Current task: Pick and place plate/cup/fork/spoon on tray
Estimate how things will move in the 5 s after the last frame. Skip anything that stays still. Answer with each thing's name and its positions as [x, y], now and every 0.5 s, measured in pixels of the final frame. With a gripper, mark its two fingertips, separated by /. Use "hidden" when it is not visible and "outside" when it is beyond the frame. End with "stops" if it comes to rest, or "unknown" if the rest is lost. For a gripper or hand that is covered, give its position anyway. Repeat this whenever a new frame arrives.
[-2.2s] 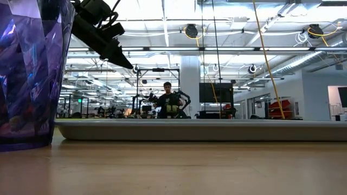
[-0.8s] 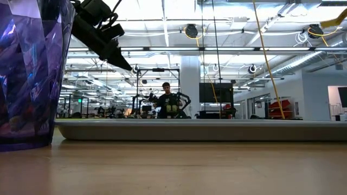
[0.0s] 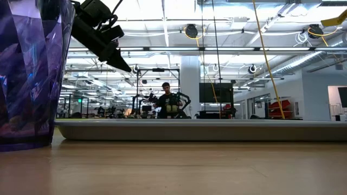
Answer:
robot's right gripper: outside outside outside outside outside outside outside outside outside outside [321, 44]/[324, 45]

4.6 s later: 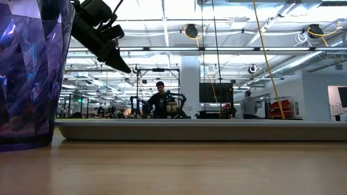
metal spoon with wooden handle: hidden [292, 45] [269, 77] [250, 104] [254, 113] [260, 123] [264, 123] stops
robot's left gripper: [129, 71]/[131, 72] [129, 72]/[130, 72] [129, 72]/[130, 73] [128, 72]/[130, 73] [128, 73]/[129, 73] [128, 73]/[129, 73] [128, 73]/[129, 74] [124, 43]/[124, 40] [97, 64]/[102, 65] [88, 84]/[89, 92] [96, 84]/[95, 93]
robot's right gripper: outside [297, 39]/[299, 41] [248, 76]/[249, 77] [249, 104]/[251, 106] [245, 101]/[255, 109] [232, 85]/[244, 97] [204, 11]/[209, 24] [191, 7]/[196, 18] [196, 32]/[199, 38] [210, 65]/[211, 65] [224, 88]/[226, 86]

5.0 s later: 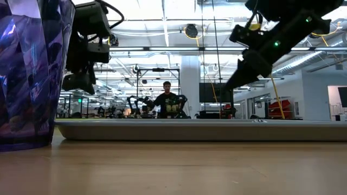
robot's left gripper: [96, 84]/[95, 93] [99, 76]/[102, 75] [78, 92]/[78, 92] [84, 90]/[87, 90] [75, 93]/[82, 92] [66, 100]/[72, 102] [65, 94]/[72, 95] [79, 84]/[88, 81] [105, 86]/[111, 85] [104, 86]/[103, 90] [95, 87]/[90, 95]
robot's right gripper: [224, 88]/[226, 86] [221, 74]/[223, 74] [222, 70]/[223, 71] [222, 70]/[223, 71] [219, 60]/[219, 63] [220, 58]/[219, 62] [220, 58]/[219, 62] [219, 57]/[219, 61] [219, 56]/[218, 61] [220, 58]/[219, 62] [221, 61]/[220, 65]

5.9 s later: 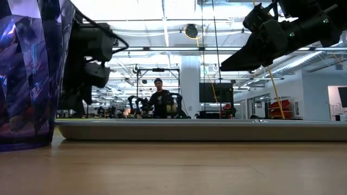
lime green plate: [70, 123] [72, 123] [74, 122] [79, 121] [85, 120] [87, 117] [90, 110] [108, 101] [135, 99] [155, 99] [172, 100]
robot's left gripper: [91, 105]/[84, 115] [88, 109]/[82, 119] [91, 113]/[86, 121] [90, 119]/[85, 128] [85, 120]/[85, 120] [86, 115]/[85, 115] [88, 103]/[88, 103] [98, 93]/[98, 93] [125, 84]/[125, 84] [134, 91]/[134, 91] [148, 84]/[148, 84]
robot's right gripper: [222, 64]/[221, 67] [221, 65]/[220, 68] [221, 65]/[220, 68] [221, 65]/[220, 68] [220, 66]/[220, 69] [220, 66]/[220, 69] [220, 65]/[220, 69] [220, 64]/[220, 68] [220, 66]/[221, 69] [219, 68]/[221, 71] [220, 71]/[222, 73]

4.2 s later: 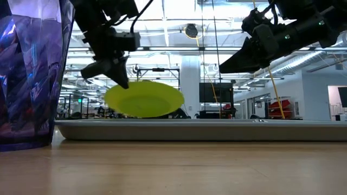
lime green plate: [144, 99] [162, 100] [179, 100] [185, 109] [192, 116] [197, 123] [197, 123] [197, 123] [198, 123] [199, 123] [196, 123]
robot's left gripper: [128, 87]/[128, 87] [139, 88]/[139, 88] [149, 91]/[149, 91] [152, 101]/[152, 102] [155, 100]/[149, 106] [150, 92]/[145, 99] [159, 69]/[162, 71] [176, 55]/[180, 53] [167, 69]/[170, 68] [170, 61]/[172, 58] [167, 58]/[170, 56]
robot's right gripper: [220, 66]/[221, 69] [220, 70]/[221, 73] [221, 73]/[223, 75] [223, 79]/[227, 81] [223, 79]/[227, 81] [224, 82]/[228, 83] [218, 65]/[224, 65] [229, 78]/[233, 76] [223, 110]/[227, 108] [222, 117]/[226, 114] [226, 123]/[230, 119]

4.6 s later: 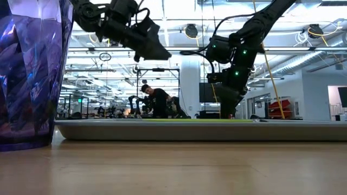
lime green plate: [199, 123] [195, 123] [191, 124] [188, 124] [189, 123] stops
gray rectangular tray: [207, 130] [202, 131] [198, 132] [193, 133] [191, 131] [193, 130] stops
purple faceted cup: [26, 70] [20, 69] [14, 68] [8, 66] stops
robot's right gripper: [222, 117]/[226, 114] [226, 123]/[230, 120] [226, 120]/[230, 117] [228, 121]/[232, 118] [224, 120]/[228, 117] [225, 119]/[229, 116] [219, 98]/[224, 97] [230, 104]/[237, 107] [227, 105]/[234, 109] [228, 114]/[235, 117] [222, 114]/[229, 118]

